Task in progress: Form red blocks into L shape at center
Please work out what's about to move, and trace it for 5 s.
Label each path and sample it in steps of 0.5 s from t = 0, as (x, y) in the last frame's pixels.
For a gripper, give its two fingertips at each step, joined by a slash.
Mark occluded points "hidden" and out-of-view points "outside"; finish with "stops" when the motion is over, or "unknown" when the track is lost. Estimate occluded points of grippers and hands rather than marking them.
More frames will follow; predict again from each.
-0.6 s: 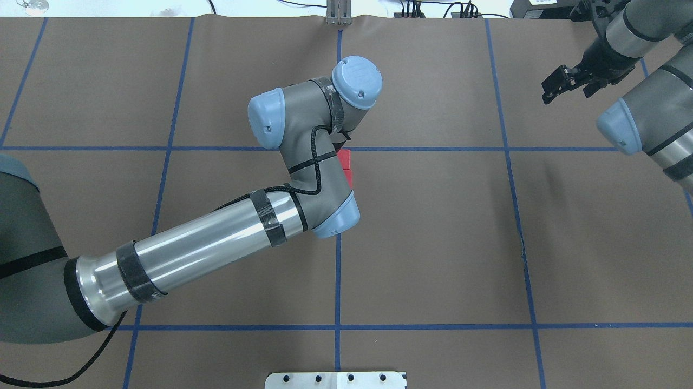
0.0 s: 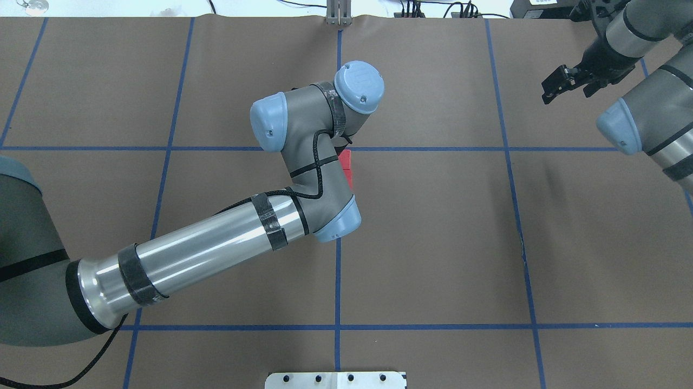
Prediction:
robot's left gripper: (308, 177)/(311, 157) (308, 177)/(311, 157) (308, 175)/(311, 155) (308, 174)/(311, 153) (309, 175)/(312, 154) (309, 175)/(312, 155) (310, 176)/(313, 155) (310, 179)/(315, 148) (301, 171)/(312, 138) (260, 157)/(284, 128) (134, 159)/(180, 149)
robot's right gripper: (545, 101)/(583, 95) (545, 101)/(583, 95) (545, 101)/(583, 94) (545, 101)/(583, 94) (545, 101)/(583, 94) (545, 101)/(583, 94) (545, 101)/(583, 94) (545, 101)/(583, 94) (544, 97)/(582, 90) (548, 89)/(587, 82) (563, 89)/(603, 82)

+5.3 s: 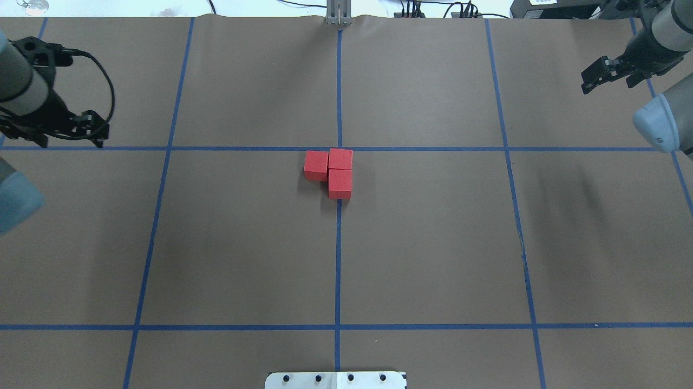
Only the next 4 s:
robot's left gripper: (44, 142)/(95, 144) outside outside outside outside stops
robot's right gripper: (585, 91)/(627, 85) (643, 93)/(684, 91) outside outside outside outside stops

